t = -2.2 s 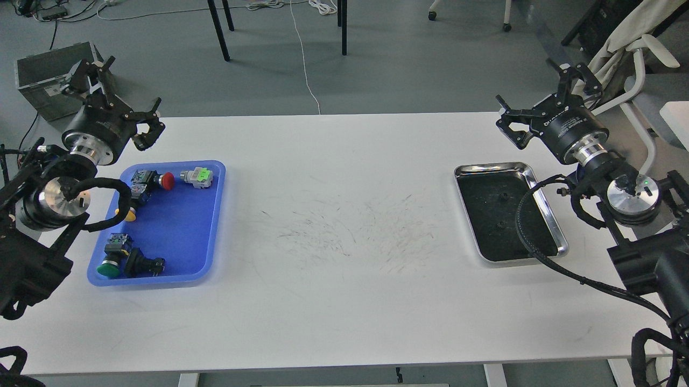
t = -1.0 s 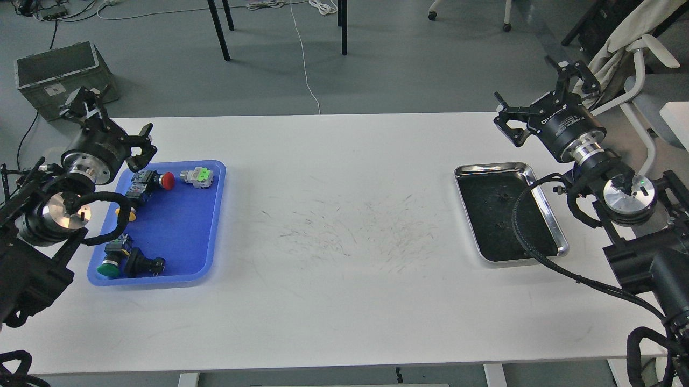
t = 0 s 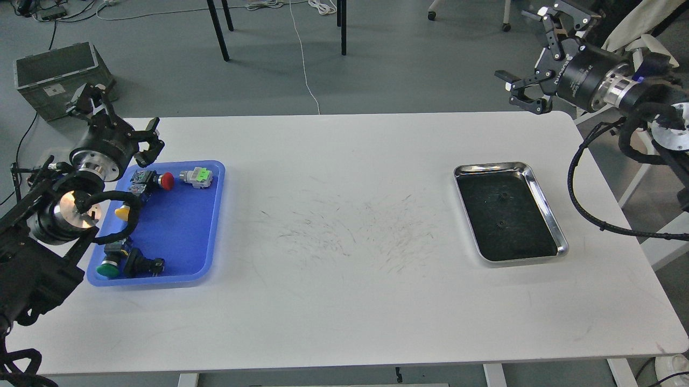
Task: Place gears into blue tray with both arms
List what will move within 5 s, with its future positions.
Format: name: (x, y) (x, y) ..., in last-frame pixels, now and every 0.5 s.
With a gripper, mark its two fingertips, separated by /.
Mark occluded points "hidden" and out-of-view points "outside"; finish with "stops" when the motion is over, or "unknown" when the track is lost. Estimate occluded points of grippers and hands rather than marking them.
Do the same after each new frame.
robot's left gripper: (116, 84)/(157, 117) (118, 79)/(160, 112) (114, 77)/(157, 110) (113, 77)/(156, 109) (112, 76)/(155, 109) (109, 76)/(152, 109) (104, 77)/(147, 110) (99, 77)/(142, 111) (92, 77)/(136, 110) stops
robot's right gripper: (508, 22)/(495, 77) (467, 144)/(509, 149) (483, 190)/(525, 187) (491, 190)/(530, 188) (496, 196)/(530, 195) (495, 197)/(521, 197) (501, 199)/(513, 199) (494, 172)/(495, 172) (390, 58)/(390, 58) (289, 153)/(290, 153) (322, 209)/(324, 209)

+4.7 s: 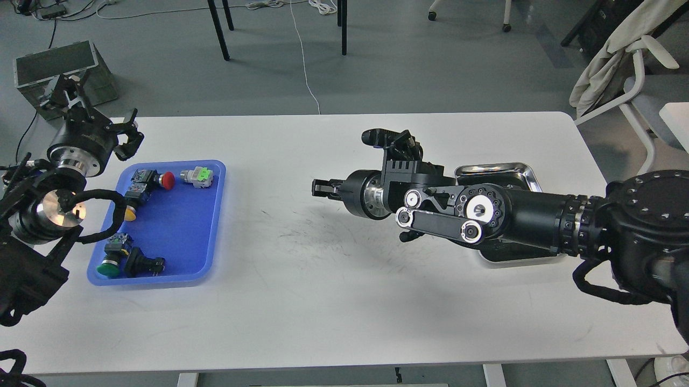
robot's left gripper: (90, 75)/(135, 109) (87, 78)/(131, 111) (87, 78)/(131, 111) (84, 78)/(128, 111) (113, 32)/(146, 76) (227, 30)/(225, 77) (296, 151)/(259, 157) (322, 220)/(285, 202) (347, 245)/(315, 223) (348, 257)/(327, 243) (336, 250)/(331, 247)
robot's right gripper: (315, 180)/(317, 180) (316, 227)/(318, 228) (298, 234)/(323, 237) (292, 192)/(327, 203) (319, 85)/(337, 122) (530, 49)/(493, 89) (582, 82)/(536, 114) (580, 101)/(535, 131) (584, 112)/(540, 140) (586, 116)/(541, 145) (586, 117)/(541, 146)

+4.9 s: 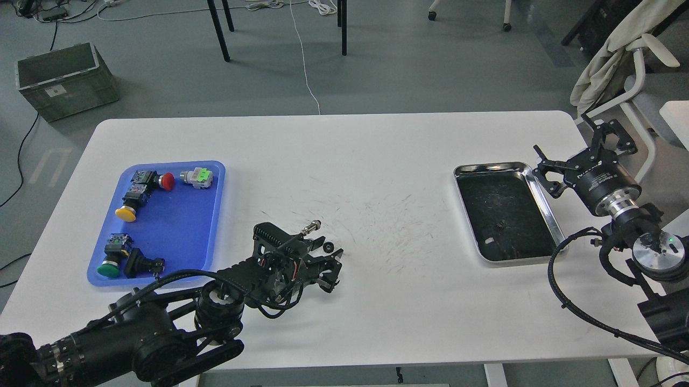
small black gear: (328, 247) hidden hidden hidden hidden hidden (179, 220) stops
robot's left gripper: (339, 253)/(328, 245) (324, 245)/(321, 244) (253, 157)/(249, 156) (185, 185)/(181, 184) (184, 212)/(179, 212) (193, 211)/(161, 213) (172, 98)/(136, 111) (147, 11)/(153, 59) (191, 52)/(216, 94) (201, 60)/(230, 99) (201, 60)/(230, 99)
robot's right gripper: (586, 117)/(541, 146) (586, 117)/(541, 146) (587, 115)/(542, 144) (587, 111)/(542, 140) (589, 112)/(543, 142) (586, 114)/(542, 143) (585, 99)/(539, 130) (569, 57)/(523, 93) (563, 66)/(517, 100) (566, 71)/(523, 109) (505, 136)/(531, 164)

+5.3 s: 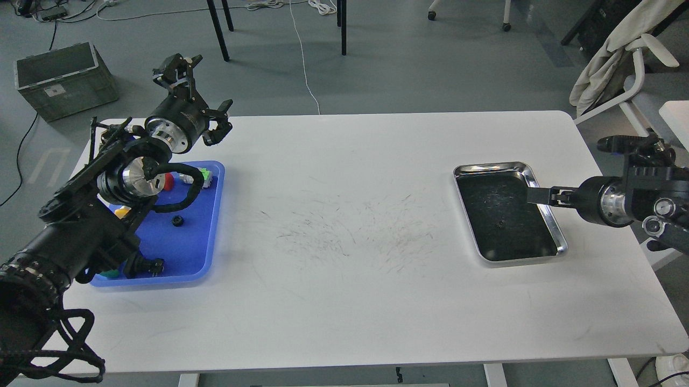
robot's right gripper: (529, 194)/(570, 197) (488, 220)/(524, 219) (491, 231)/(507, 230) (502, 226)/(502, 226) (499, 191)/(509, 190) (493, 193)/(532, 190) (513, 203)/(545, 200) (501, 211)/(527, 208) (505, 212)/(526, 209) (516, 212)/(517, 212) (492, 159)/(492, 159)

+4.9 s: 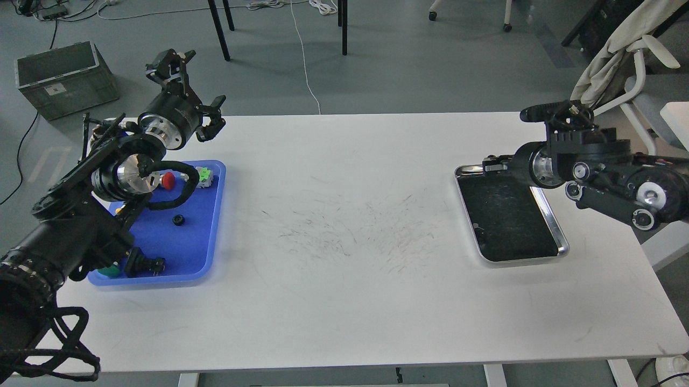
robot's left gripper: (194, 55)/(223, 95) (188, 53)/(217, 93) (181, 49)/(211, 89) (183, 51)/(212, 91) (181, 53)/(210, 94) (197, 72)/(212, 114) (236, 98)/(221, 132) (297, 137)/(259, 137) (322, 226)/(288, 200) (343, 251)/(315, 228) (334, 243)/(321, 233)
robot's right gripper: (497, 170)/(497, 170) (376, 151)/(377, 151) (324, 207)/(324, 207) (321, 236)/(323, 236) (299, 235)/(334, 241) (296, 170)/(325, 191) (416, 59)/(413, 103) (585, 47)/(542, 87) (617, 90)/(571, 121) stops

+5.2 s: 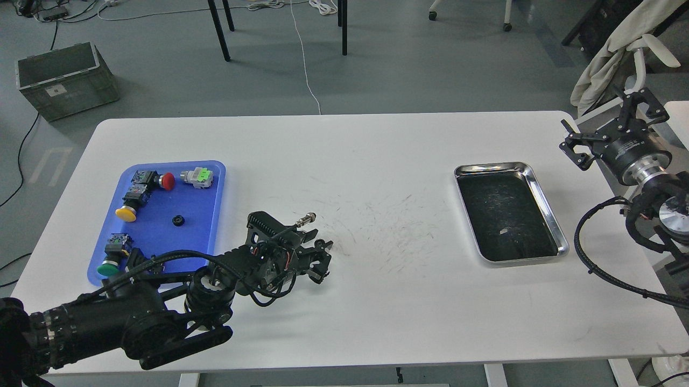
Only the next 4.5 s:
small black gear: (320, 244) (320, 244) hidden hidden hidden hidden hidden hidden (165, 241) (165, 241)
robot's left gripper: (330, 244)/(321, 237) (314, 237)/(312, 236) (265, 135)/(262, 134) (194, 108)/(191, 107) (157, 137)/(154, 137) (163, 194)/(160, 194) (171, 213)/(168, 212) (180, 231)/(155, 228) (181, 197)/(139, 195) (192, 23)/(173, 60)
robot's right gripper: (615, 89)/(569, 121) (617, 88)/(570, 120) (618, 87)/(571, 119) (619, 87)/(572, 119) (616, 83)/(569, 116) (612, 88)/(566, 120) (612, 88)/(566, 121) (611, 90)/(565, 122) (611, 90)/(565, 122) (606, 74)/(559, 107)

